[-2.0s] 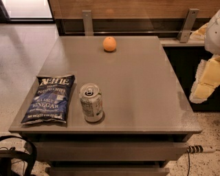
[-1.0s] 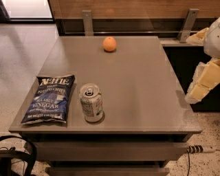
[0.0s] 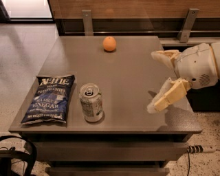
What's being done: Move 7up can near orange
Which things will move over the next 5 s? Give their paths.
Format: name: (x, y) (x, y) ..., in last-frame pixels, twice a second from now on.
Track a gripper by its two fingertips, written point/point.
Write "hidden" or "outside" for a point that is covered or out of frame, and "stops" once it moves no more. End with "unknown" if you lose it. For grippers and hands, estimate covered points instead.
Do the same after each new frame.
robot gripper: (153, 55)/(150, 110) (147, 57)/(143, 114) (139, 62)/(136, 119) (131, 67)/(126, 123) (122, 70)/(117, 123) (113, 73)/(108, 124) (104, 77)/(100, 127) (96, 82)/(93, 125) (87, 91)/(84, 112) (87, 92)/(83, 111) (87, 90)/(84, 109)

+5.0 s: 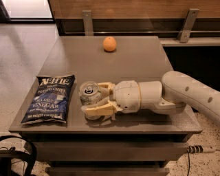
silver 7up can: (91, 100) (108, 85) (123, 70) (136, 57) (144, 47) (147, 42) (143, 36) (141, 37) (139, 43) (137, 43) (136, 43)
robot gripper: (87, 90)/(84, 109) (105, 76)/(100, 92) (121, 62)/(116, 75) (134, 50)/(128, 61) (143, 41)/(137, 51) (145, 36)/(140, 44) (141, 31)/(136, 36) (140, 33)/(135, 38) (137, 38)/(132, 44) (136, 38)/(131, 44) (135, 38)/(129, 44)

